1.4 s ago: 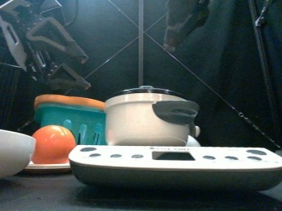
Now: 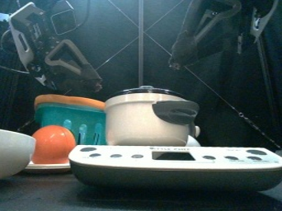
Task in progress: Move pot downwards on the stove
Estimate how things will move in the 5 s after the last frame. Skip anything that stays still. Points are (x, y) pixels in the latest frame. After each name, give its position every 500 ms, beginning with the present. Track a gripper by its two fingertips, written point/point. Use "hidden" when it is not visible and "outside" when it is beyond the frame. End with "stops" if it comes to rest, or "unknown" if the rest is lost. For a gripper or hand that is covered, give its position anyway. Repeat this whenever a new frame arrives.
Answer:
cream pot with lid: (150, 119) (150, 120) (151, 120) (155, 120) (159, 120) (159, 118) (158, 116) (158, 115) (160, 112) (151, 112) (137, 115)
teal basket with orange handles: (77, 125) (74, 126) (72, 126) (69, 125) (66, 124) (63, 124) (65, 124) (66, 124) (63, 123) stops
robot's left gripper: (93, 84)/(91, 69) (111, 99)/(114, 93) (119, 113)/(124, 108) (123, 114)/(127, 109) (124, 112)/(128, 106) (120, 104)/(123, 96) (115, 106)/(118, 97) (117, 99)/(119, 89) (118, 96)/(119, 87) (118, 81)/(118, 72) (116, 83)/(115, 74)
robot's right gripper: (180, 57)/(181, 59) (166, 73)/(168, 75) (161, 90)/(162, 92) (174, 104)/(175, 105) (188, 105)/(189, 106) (193, 106)/(194, 107) (195, 105)/(196, 106) (196, 104)/(197, 105) (199, 105)/(200, 106) stops

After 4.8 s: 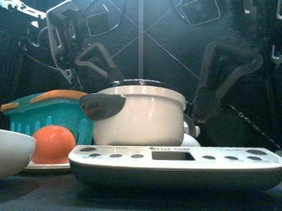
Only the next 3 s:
cream pot with lid: (137, 115) (137, 115) (137, 115) (143, 109) (148, 108) (152, 110) (157, 111)
teal basket with orange handles: (61, 123) (61, 123) (51, 124) (42, 124) (37, 123) (38, 123) (40, 122)
robot's left gripper: (116, 82)/(116, 72) (102, 90)/(102, 80) (83, 97)/(82, 86) (103, 107)/(103, 97) (111, 107)/(113, 98) (115, 106)/(117, 99) (120, 86)/(121, 77)
robot's right gripper: (198, 104)/(199, 105) (199, 105)/(200, 106) (202, 95)/(203, 96) (192, 105)/(193, 106) (197, 110)/(198, 111) (203, 98)/(204, 99) (208, 85)/(209, 86)

